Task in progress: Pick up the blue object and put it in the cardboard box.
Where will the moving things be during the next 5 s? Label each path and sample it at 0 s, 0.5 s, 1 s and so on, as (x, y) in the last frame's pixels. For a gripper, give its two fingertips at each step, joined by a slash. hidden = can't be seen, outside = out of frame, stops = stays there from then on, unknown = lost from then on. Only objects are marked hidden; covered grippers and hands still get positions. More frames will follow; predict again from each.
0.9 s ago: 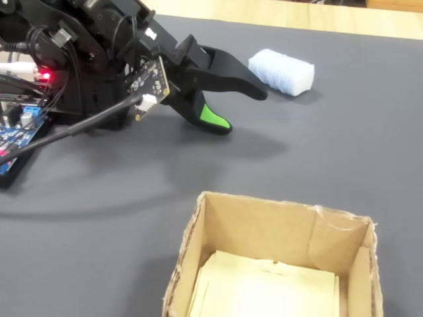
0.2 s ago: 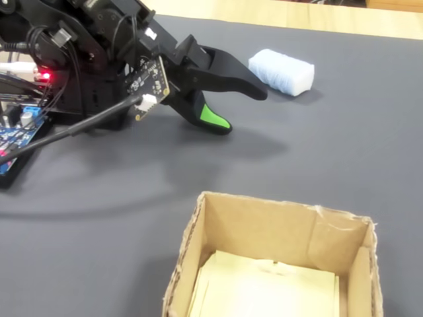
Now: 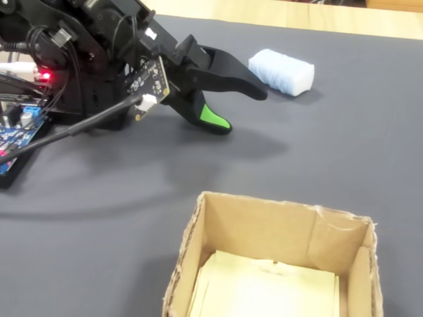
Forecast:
light blue yarn-wrapped block: (282, 73) (282, 73) (282, 73) (279, 75) (277, 77) (275, 80) (297, 63) (314, 48) (297, 78) (273, 131) (278, 214)
black gripper with green pads: (265, 96)/(230, 130) (265, 90)/(230, 129) (263, 80)/(231, 124) (268, 78)/(239, 113) (273, 77)/(246, 103) (278, 75)/(254, 93) (301, 59)/(278, 75) (336, 34)/(299, 56) (325, 65)/(289, 78) (298, 132)/(269, 131) (308, 201)/(283, 191)

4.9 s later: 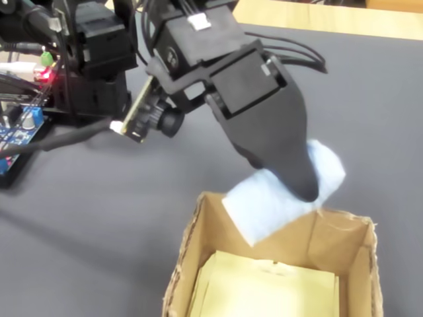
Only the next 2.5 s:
light blue yarn-wrapped block: (284, 192) (256, 304) (240, 309) stops
black gripper with green pads: (310, 199)/(282, 186) (301, 207)/(291, 210) (365, 122)/(320, 156) (315, 98)/(275, 134) (281, 86)/(244, 124) (270, 95)/(233, 131)

